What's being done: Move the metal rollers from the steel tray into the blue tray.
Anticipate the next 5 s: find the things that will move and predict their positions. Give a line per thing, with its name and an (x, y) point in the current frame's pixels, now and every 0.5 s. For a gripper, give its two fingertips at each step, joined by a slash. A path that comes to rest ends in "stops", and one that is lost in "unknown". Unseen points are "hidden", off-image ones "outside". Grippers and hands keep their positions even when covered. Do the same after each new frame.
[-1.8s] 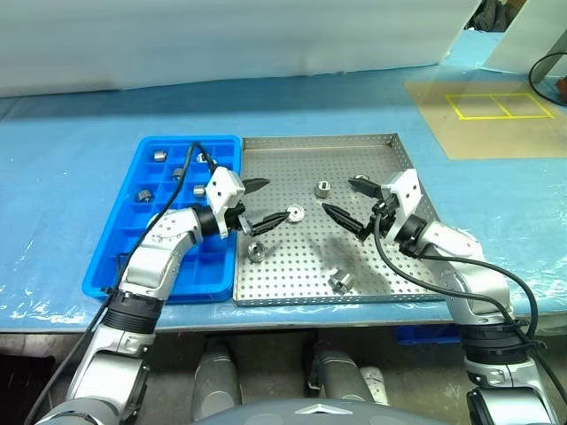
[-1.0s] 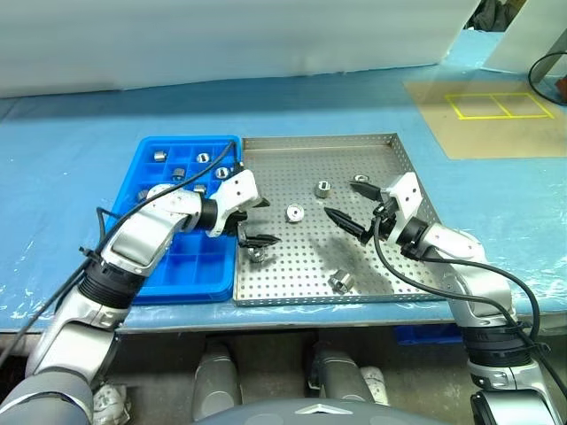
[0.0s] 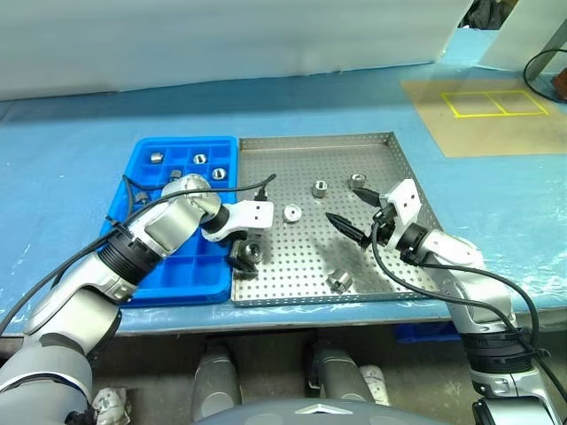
metal roller: (252, 252) (252, 253) (232, 188) (135, 200) (142, 217) (142, 231) (131, 243) (125, 249) (124, 250) (134, 243) (143, 237)
metal roller: (292, 213) (290, 214) (292, 213) (306, 214) (306, 214) (304, 214) (297, 213) (290, 212) (290, 212) (244, 209) (198, 205)
metal roller: (339, 281) (338, 280) (339, 281) (351, 285) (351, 285) (350, 285) (343, 282) (338, 281) (338, 281) (345, 283) (352, 286)
metal roller: (319, 189) (317, 189) (320, 189) (334, 190) (334, 190) (333, 190) (324, 189) (317, 188) (316, 188) (326, 189) (336, 189)
metal roller: (357, 182) (354, 182) (357, 182) (376, 186) (376, 186) hidden (362, 182) (354, 181) (353, 181) (365, 184) (376, 187)
left gripper: (254, 236)/(257, 270) (254, 241)/(253, 263) (229, 181)/(243, 191) (127, 200)/(145, 197) (134, 217)/(155, 213) (177, 198)/(208, 199) (248, 168)/(280, 189) (283, 188)/(305, 211) (289, 203)/(301, 220) (240, 203)/(256, 212) (191, 204)/(210, 203)
right gripper: (351, 189)/(325, 213) (352, 187)/(326, 210) (332, 184)/(308, 208) (313, 185)/(292, 212) (317, 187)/(297, 214) (324, 187)/(303, 213) (340, 190)/(315, 214) (354, 200)/(328, 223) (363, 202)/(334, 224) (335, 194)/(311, 219) (306, 187)/(287, 214)

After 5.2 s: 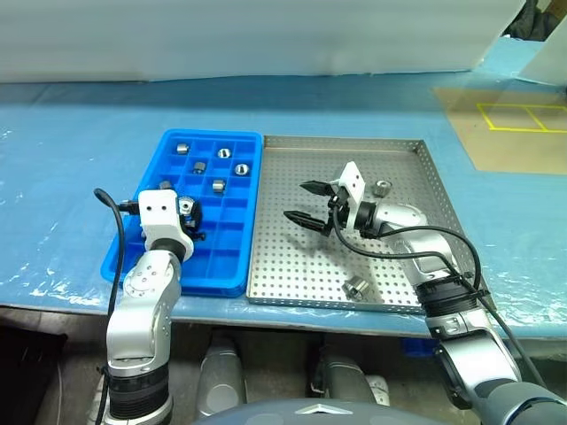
metal roller: (148, 234) hidden (148, 234) (128, 247) (124, 251) (124, 251) (121, 253) (121, 252) (150, 234) (159, 228) (157, 229)
metal roller: (185, 206) (176, 197) (183, 209) (162, 218) (159, 220) (159, 220) (157, 221) (157, 221) hidden (195, 205) (193, 205)
metal roller: (356, 288) (355, 287) (355, 287) (339, 281) (338, 281) (336, 274) (325, 240) (304, 197) (202, 210) (180, 250) hidden
metal roller: (341, 190) (340, 191) (340, 191) (320, 188) (316, 188) (316, 188) (314, 187) (315, 188) (342, 192) hidden hidden
metal roller: (382, 189) (380, 188) hidden (357, 181) (353, 181) (353, 180) (350, 180) (350, 180) (383, 189) (392, 192) hidden
left gripper: (177, 205)/(198, 204) (168, 197)/(188, 194) (225, 168)/(265, 176) (317, 208)/(330, 239) (339, 236)/(343, 271) (340, 249)/(340, 283) (329, 225)/(335, 249) (303, 189)/(319, 203) (192, 206)/(214, 206) (171, 246)/(191, 243) (203, 224)/(228, 231)
right gripper: (299, 184)/(283, 212) (303, 190)/(286, 218) (323, 189)/(303, 214) (364, 228)/(343, 252) (384, 246)/(361, 274) (388, 247)/(364, 275) (375, 235)/(353, 262) (353, 219)/(334, 246) (313, 212)/(302, 242) (301, 212)/(293, 241) (319, 200)/(306, 223)

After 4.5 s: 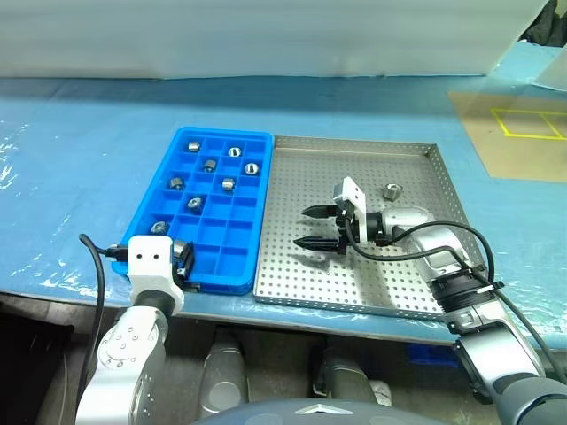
metal roller: (159, 228) (157, 229) (155, 230) (152, 231) (149, 234) (154, 229) (161, 228) (175, 220) hidden (138, 238) (133, 242)
metal roller: (195, 205) (193, 205) (191, 205) (189, 206) (185, 207) (190, 205) (196, 203) (211, 198) (210, 198) (171, 212) (166, 214)
metal roller: (180, 250) hidden hidden hidden hidden (166, 258) hidden (187, 249) hidden (149, 267) (146, 270)
metal roller: hidden hidden hidden (346, 192) (337, 189) (268, 170) (229, 198) (216, 225) (227, 225) hidden hidden
metal roller: (392, 192) hidden hidden hidden hidden (387, 189) (393, 192) (410, 199) (409, 197) (366, 183) (361, 182)
metal roller: hidden hidden hidden (414, 242) hidden (420, 240) (426, 245) (442, 255) (439, 254) (400, 231) (391, 229)
left gripper: (171, 246)/(191, 243) (203, 224)/(228, 231) (236, 201)/(265, 218) (267, 195)/(295, 220) (259, 194)/(287, 218) (221, 218)/(254, 233) (199, 228)/(236, 237) (189, 235)/(226, 247) (221, 197)/(258, 212) (283, 181)/(310, 204) (291, 181)/(317, 206)
right gripper: (301, 212)/(293, 241) (319, 200)/(306, 223) (337, 188)/(319, 206) (353, 182)/(331, 196) (342, 183)/(326, 192) (270, 163)/(257, 177) (232, 190)/(220, 210) (221, 217)/(210, 235) (254, 151)/(235, 176) (368, 142)/(346, 154) (365, 164)/(343, 177)

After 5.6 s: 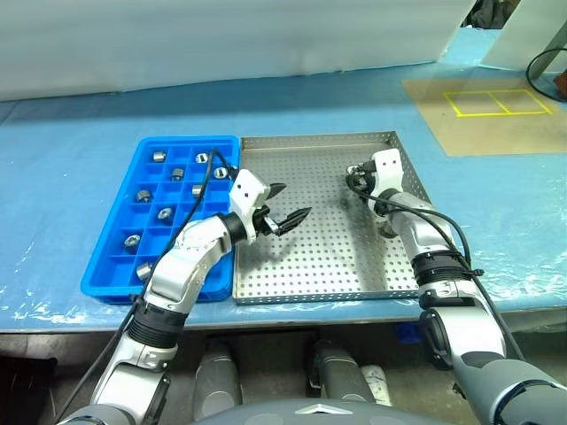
metal roller: (132, 243) (138, 238) (150, 231) (162, 224) (159, 227) (140, 239) (127, 247) (130, 245) (155, 229) (167, 223) (167, 223)
metal roller: (165, 214) (172, 211) (184, 207) (196, 202) (193, 203) (172, 212) (159, 218) (163, 216) (188, 205) (201, 201) (200, 202)
metal roller: (145, 271) (150, 267) hidden (175, 252) (170, 255) (153, 267) (141, 276) (144, 274) hidden hidden hidden
metal roller: hidden (193, 236) (204, 233) (216, 230) hidden hidden hidden hidden (217, 230) stops
metal roller: (353, 173) (288, 151) (261, 178) (249, 205) (244, 209) hidden (208, 215) (212, 214) (236, 209) (248, 206) (247, 207)
metal roller: (389, 228) hidden hidden (428, 246) hidden (400, 232) (373, 213) (331, 191) (254, 216) (238, 241) (235, 258)
left gripper: (286, 185)/(312, 208) (255, 190)/(285, 209) (238, 198)/(271, 215) (227, 205)/(262, 221) (250, 193)/(282, 211) (290, 187)/(315, 212) (301, 192)/(323, 219) (278, 199)/(303, 224) (235, 232)/(265, 253) (227, 248)/(260, 269) (233, 238)/(266, 259)
right gripper: (359, 168)/(346, 179) (295, 150)/(280, 159) (266, 167)/(252, 185) (252, 181)/(238, 209) (303, 175)/(286, 200) (375, 191)/(350, 210) (385, 197)/(360, 212) (335, 182)/(318, 194) (255, 206)/(246, 225) (235, 228)/(232, 251) (240, 224)/(236, 253)

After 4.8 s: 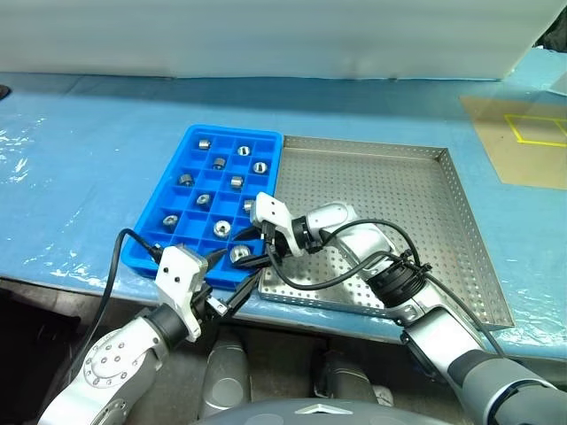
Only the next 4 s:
metal roller: (170, 221) (161, 226) (142, 236) (136, 241) stops
metal roller: (204, 201) (195, 204) (175, 211) (168, 213) stops
metal roller: hidden (173, 255) hidden hidden hidden hidden hidden hidden (146, 271)
metal roller: (250, 206) (242, 207) hidden hidden hidden hidden hidden hidden (214, 212)
metal roller: (240, 255) (229, 262) (214, 269) (209, 271) stops
left gripper: (228, 249)/(262, 270) (242, 221)/(272, 243) (256, 204)/(282, 225) (261, 192)/(286, 213) (267, 189)/(294, 215) (273, 189)/(298, 215) (278, 186)/(302, 213) (282, 183)/(307, 211) (287, 181)/(312, 209)
right gripper: (233, 238)/(232, 265) (251, 204)/(242, 235) (299, 186)/(283, 210) (331, 177)/(308, 198) (345, 179)/(319, 201) (345, 179)/(319, 201) (345, 180)/(320, 203) stops

